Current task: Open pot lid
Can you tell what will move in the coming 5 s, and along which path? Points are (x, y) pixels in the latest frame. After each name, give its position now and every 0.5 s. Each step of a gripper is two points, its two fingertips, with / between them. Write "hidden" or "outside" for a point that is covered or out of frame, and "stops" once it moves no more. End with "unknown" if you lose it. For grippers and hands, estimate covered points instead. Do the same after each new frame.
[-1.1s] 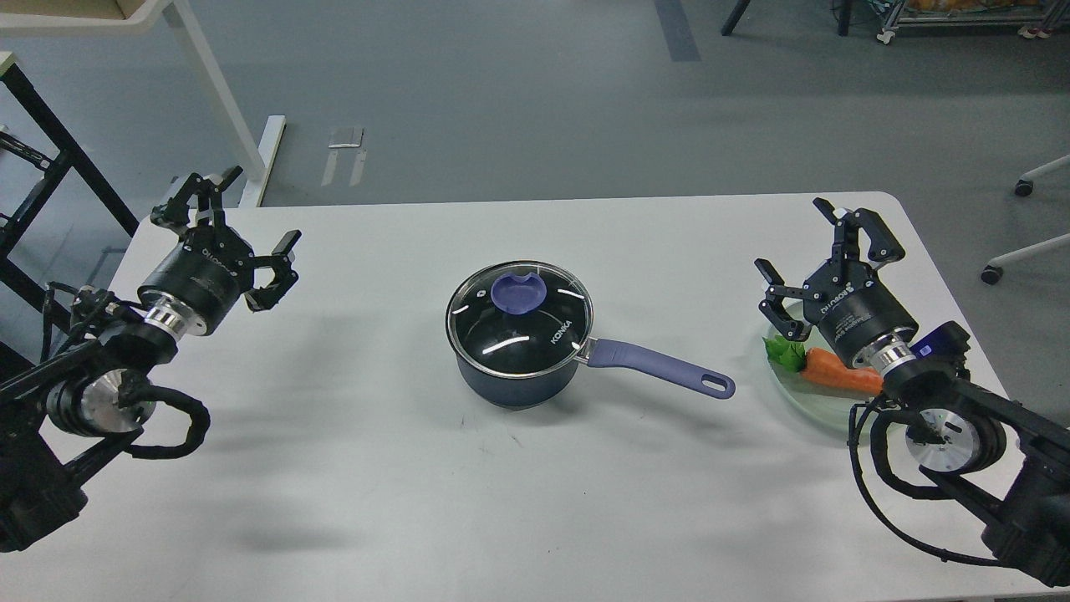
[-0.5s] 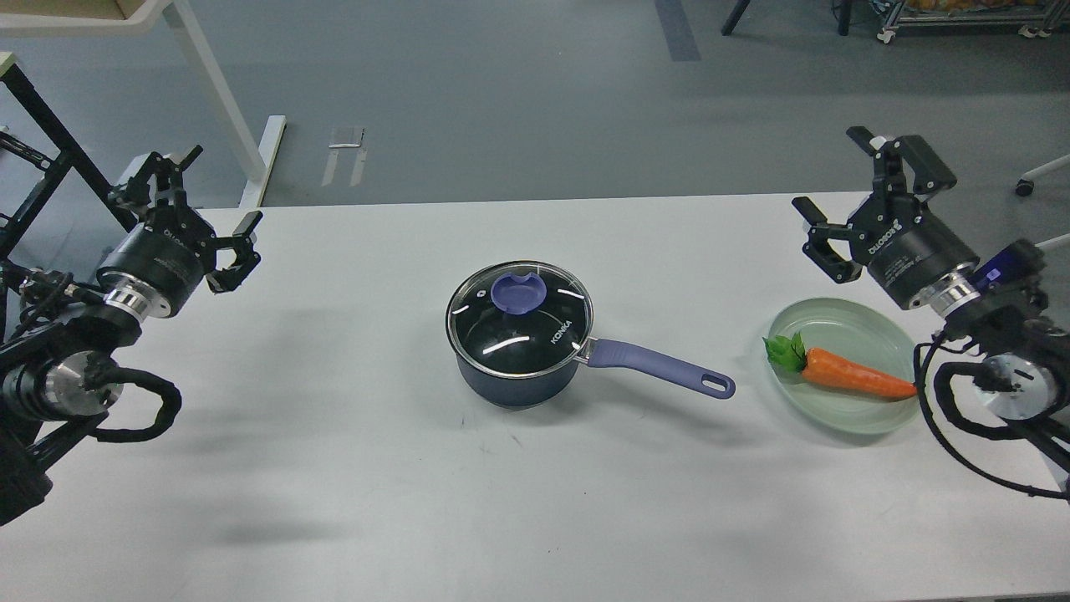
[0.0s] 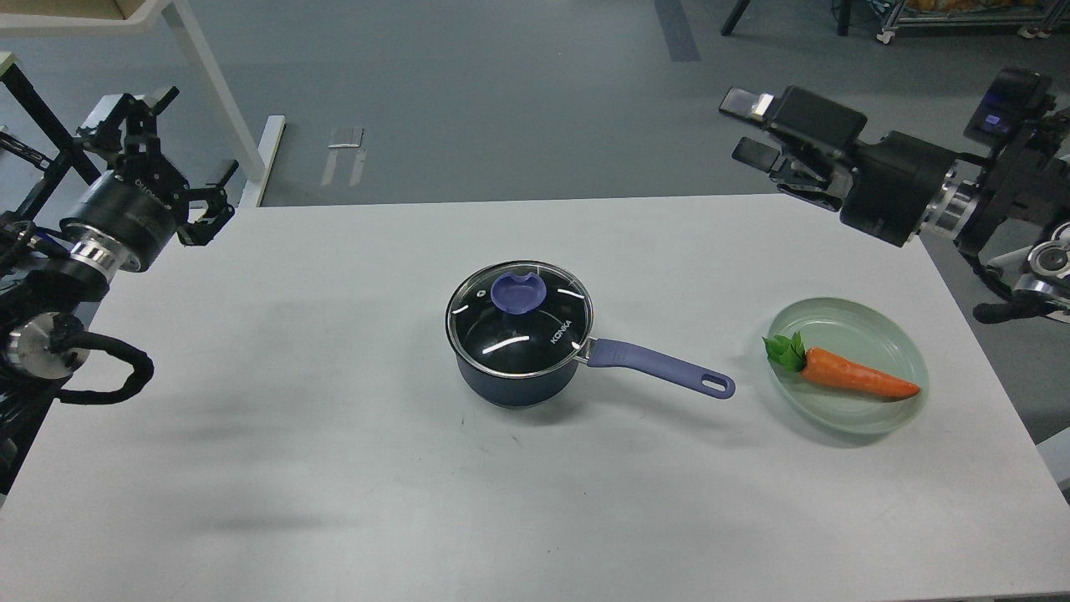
glass lid with purple knob: (518, 318) (518, 318) (518, 318) (518, 318) (522, 318) (521, 318) (520, 318) (523, 321) (526, 318) (499, 276) (282, 305)
robot's left gripper: (164, 90)/(223, 156) (168, 71)/(229, 140) (172, 64)/(234, 134) (178, 63)/(241, 133) (230, 10)/(271, 86) (539, 243)/(499, 194) (551, 305)/(519, 248) (562, 316)/(531, 265) (558, 308)/(546, 288) (528, 253)/(515, 230) (305, 280)/(289, 257)
robot's right gripper: (717, 113)/(731, 152) (638, 334)/(667, 280) (645, 384)/(659, 343) (645, 387)/(653, 368) stops

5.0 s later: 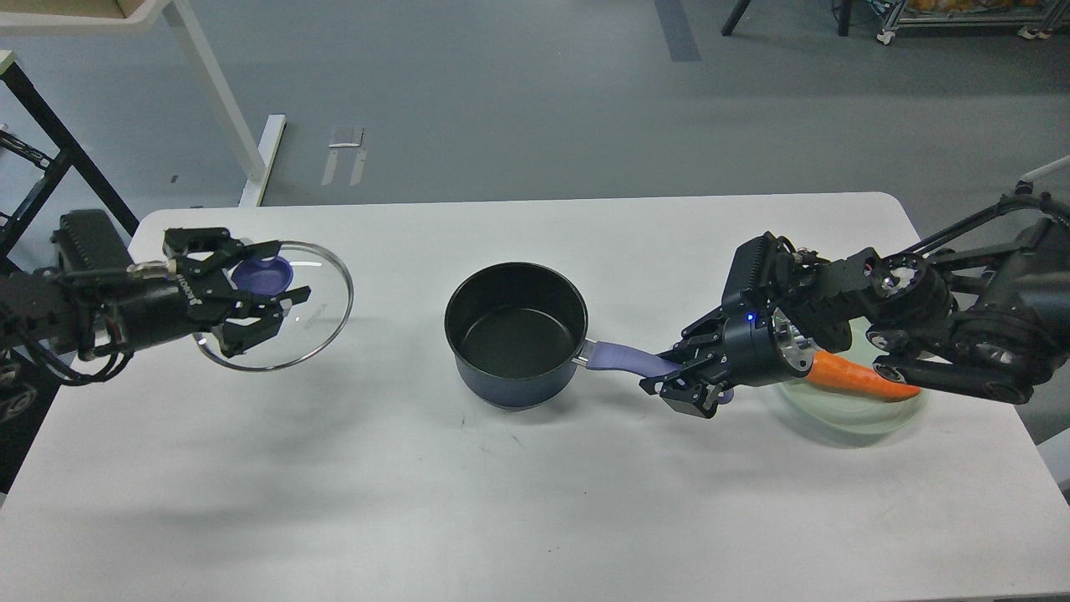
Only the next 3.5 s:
glass lid with purple knob: (274, 306) (249, 369) (261, 373) stops
robot's left gripper: (299, 286)/(283, 262) (274, 346)/(256, 324) (291, 361)/(258, 322) (301, 343)/(256, 300) (220, 115)/(214, 171) (171, 67)/(209, 139) (174, 65)/(218, 138) (215, 99)/(261, 166)
robot's right gripper: (646, 388)/(653, 370) (648, 387)/(655, 369) (647, 390)/(654, 371) (647, 391)/(654, 372) (649, 393)/(658, 368) (651, 401)/(671, 350) (681, 200)/(719, 199) (814, 98)/(774, 168)

